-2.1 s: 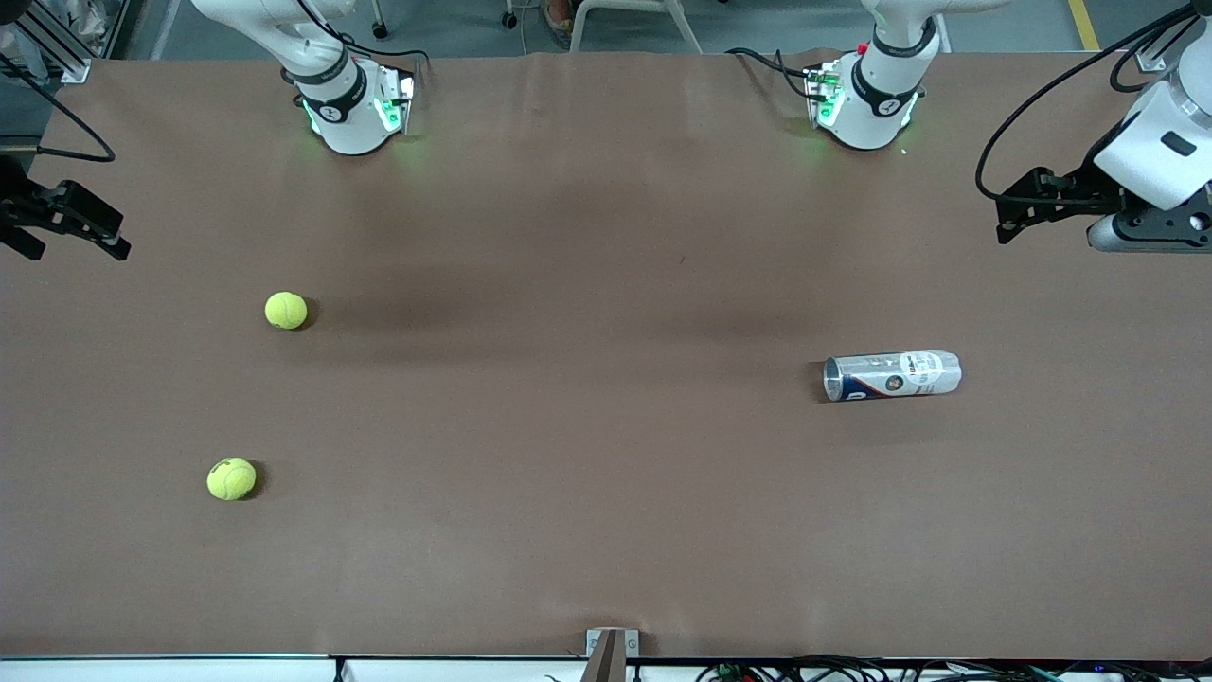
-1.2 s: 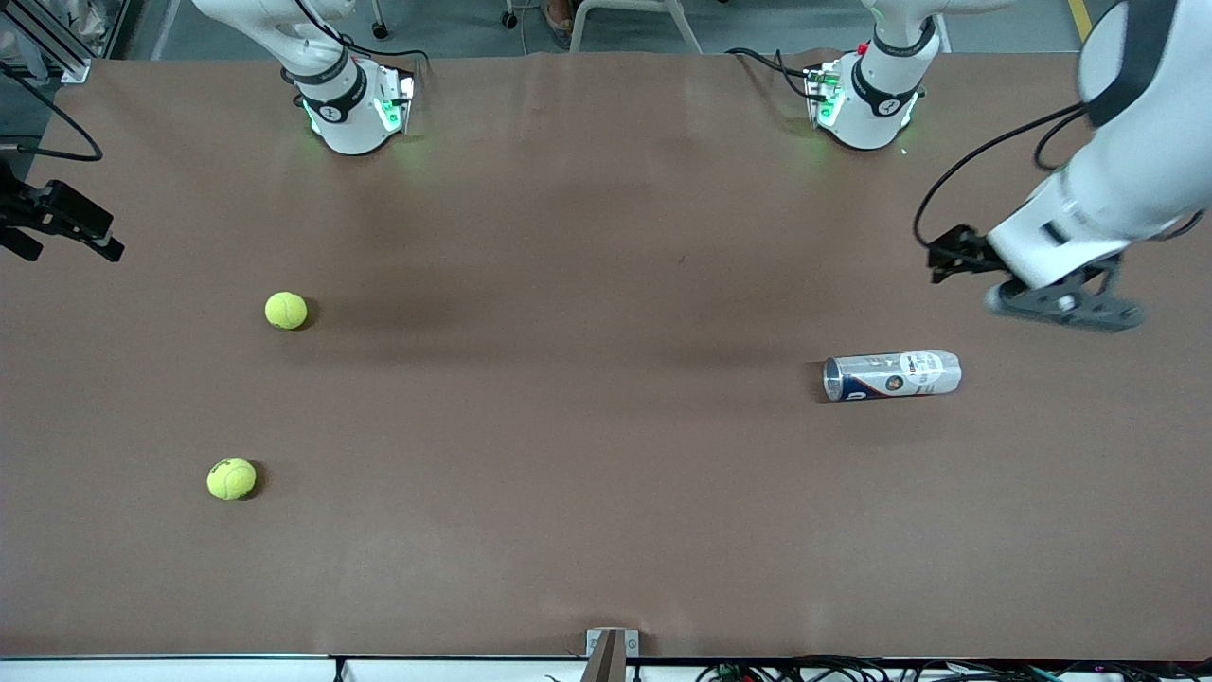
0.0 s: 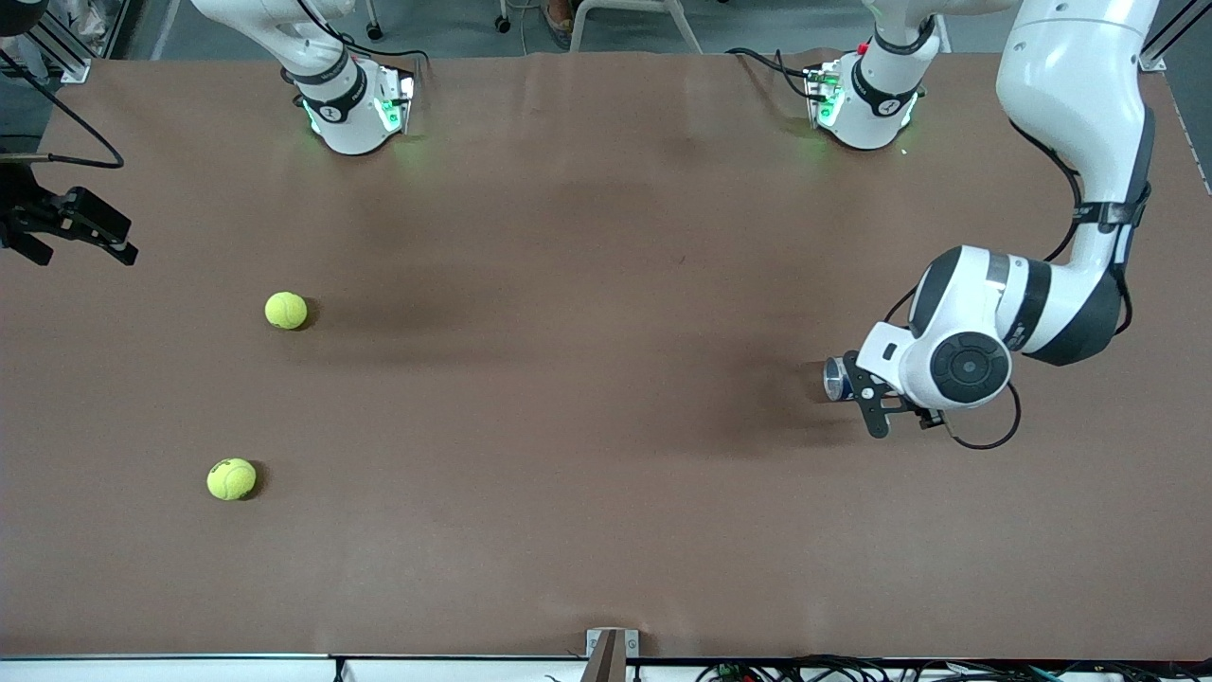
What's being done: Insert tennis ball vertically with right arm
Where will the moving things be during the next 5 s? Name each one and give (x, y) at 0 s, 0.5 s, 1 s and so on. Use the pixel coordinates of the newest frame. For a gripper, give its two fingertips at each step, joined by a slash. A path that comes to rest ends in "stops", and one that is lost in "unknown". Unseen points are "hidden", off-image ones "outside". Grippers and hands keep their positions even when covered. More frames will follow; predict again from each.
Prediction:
yellow tennis ball: (286, 311) (286, 311) (286, 311) (286, 311) (286, 311) (286, 311) (286, 311) (286, 311) (286, 311) (273, 315) (293, 337)
clear tennis ball can: (892, 375) (892, 375) (892, 375) (892, 375) (892, 375) (892, 375) (892, 375) (887, 382) (854, 383) (733, 371) (647, 377)
robot's left gripper: (897, 352)/(918, 405) (899, 352)/(912, 403) (878, 341)/(891, 390) (888, 340)/(901, 388) (890, 345)/(904, 393) (883, 349)/(896, 395) (880, 356)/(891, 397) (877, 365)/(886, 401) (836, 360)/(842, 400) (726, 352)/(737, 393) (627, 380)/(637, 419)
robot's right gripper: (53, 259)/(132, 259) (54, 260)/(132, 260) (124, 294)/(194, 292) (174, 306)/(235, 305) (200, 307)/(255, 309) (220, 309)/(272, 310) (244, 306)/(291, 309) (254, 305)/(301, 307) (263, 304)/(302, 306) (257, 309)/(288, 311) (195, 337)/(234, 334)

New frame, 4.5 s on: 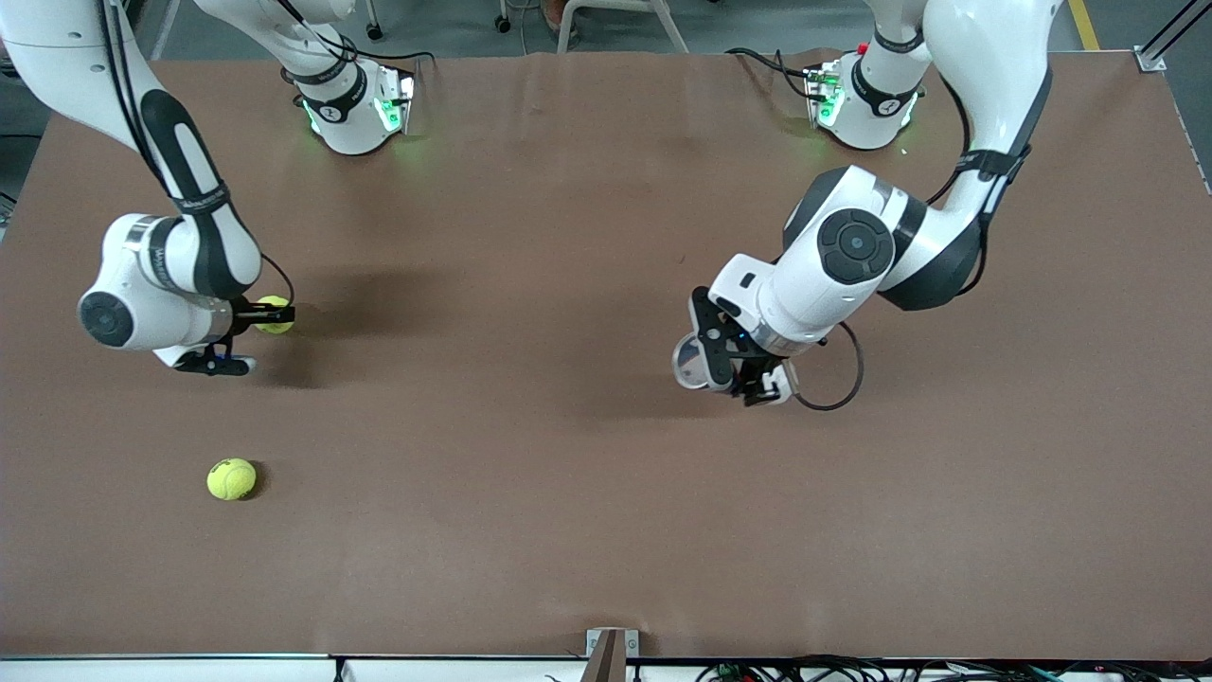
yellow tennis ball: (273, 314) (293, 337) (339, 351) (477, 338) (504, 340) (507, 325) (516, 329) (524, 333) (529, 339) (535, 350) (543, 368)
clear tennis ball can: (735, 371) (648, 377) (572, 377) (541, 357) (538, 352) stops
robot's left gripper: (728, 351)/(739, 392) (630, 379)/(640, 419) (558, 361)/(572, 399) (526, 346)/(543, 380) (523, 341)/(542, 375) stops
robot's right gripper: (258, 308)/(289, 310) (195, 336)/(234, 333) (330, 350)/(364, 340) (469, 334)/(502, 326) (490, 335)/(523, 330) (494, 319)/(527, 314) (507, 323)/(540, 318) (493, 327)/(539, 321) (422, 359)/(470, 359) (265, 430)/(320, 423) (229, 474)/(284, 454)

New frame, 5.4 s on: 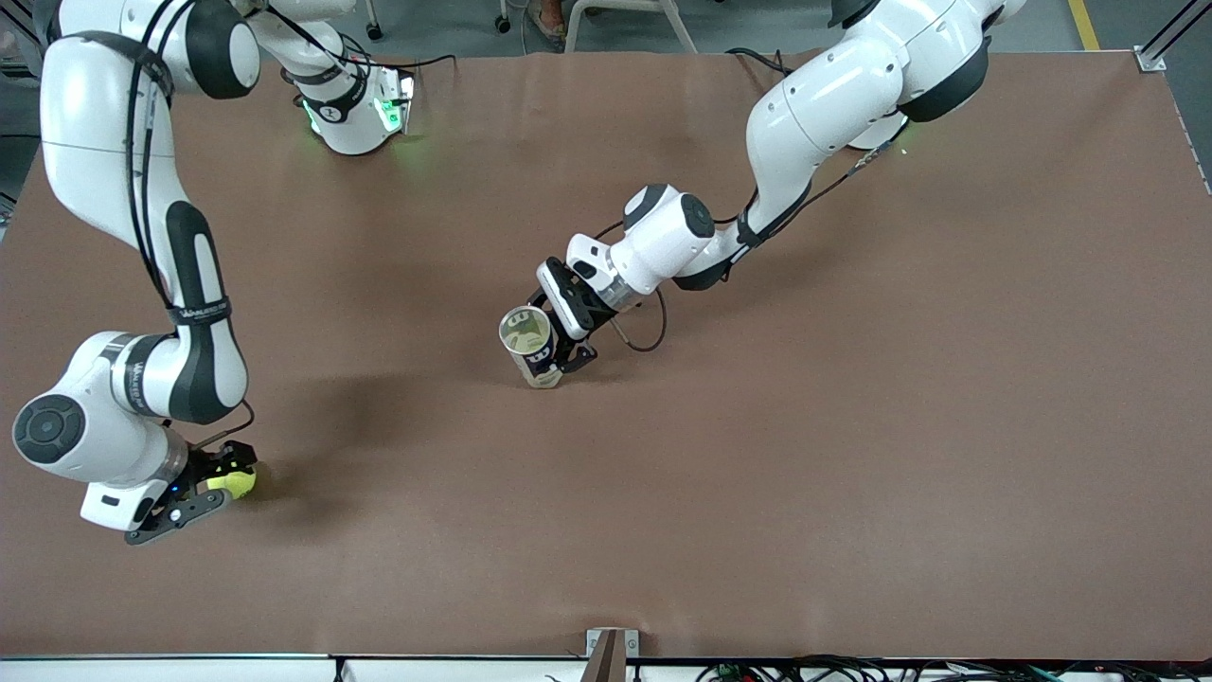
yellow tennis ball: (231, 479) (231, 479) (231, 479) (231, 479) (230, 480) (226, 481) (231, 476) (287, 442) (399, 382) (494, 335) (505, 329)
robot's right gripper: (189, 496)/(245, 469) (176, 509)/(231, 482) (195, 504)/(247, 480) (187, 502)/(237, 475) (193, 502)/(243, 475) (199, 502)/(246, 474) (214, 495)/(246, 474) (265, 466)/(292, 446) (398, 392)/(429, 383) (478, 344)/(513, 345) (488, 333)/(523, 338)

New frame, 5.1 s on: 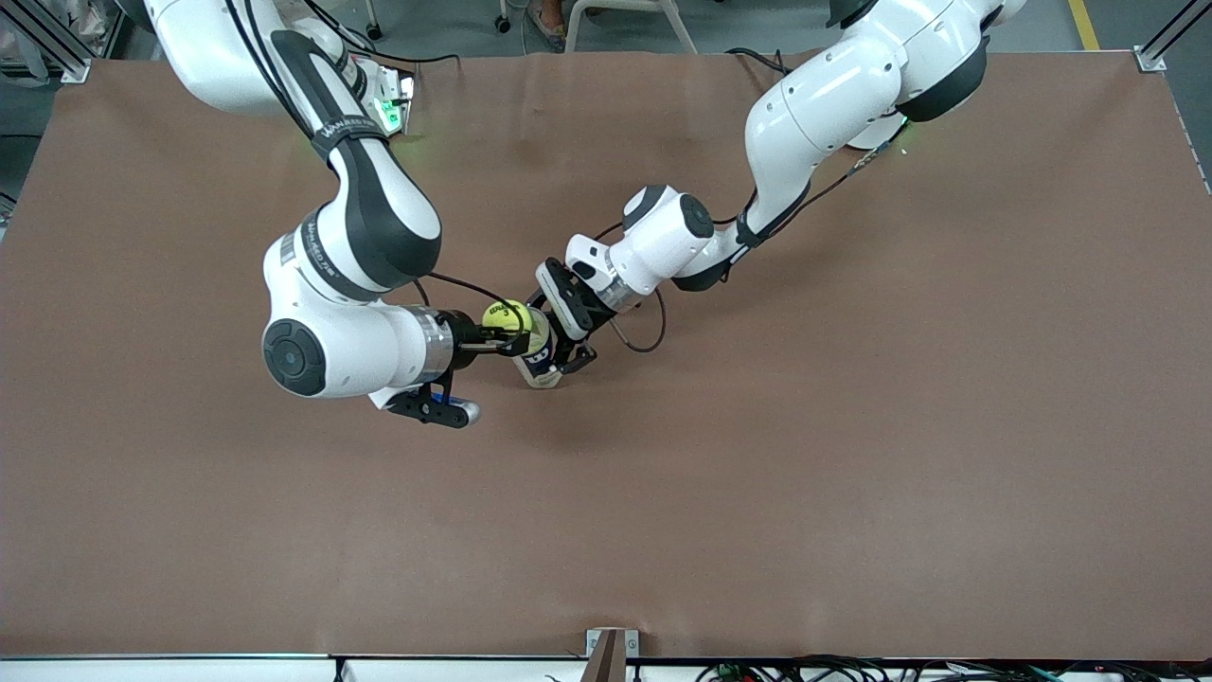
yellow tennis ball: (508, 328) (511, 328) (524, 333) (533, 342) (535, 347) stops
robot's left gripper: (519, 336)/(538, 372) (519, 336)/(538, 373) (520, 337)/(538, 373) (520, 336)/(539, 373) (544, 340)/(568, 383) (615, 356)/(640, 403) (694, 353)/(735, 392) (774, 350)/(837, 369) (919, 311)/(998, 317) (974, 233)/(1059, 240) (978, 213)/(1062, 220)
robot's right gripper: (491, 330)/(526, 335) (496, 331)/(530, 336) (486, 331)/(536, 340) (469, 340)/(520, 352) (323, 365)/(379, 388) (182, 349)/(239, 372) outside/(76, 329) outside/(71, 312) outside/(76, 303) (27, 276)/(104, 281) (28, 270)/(106, 275)

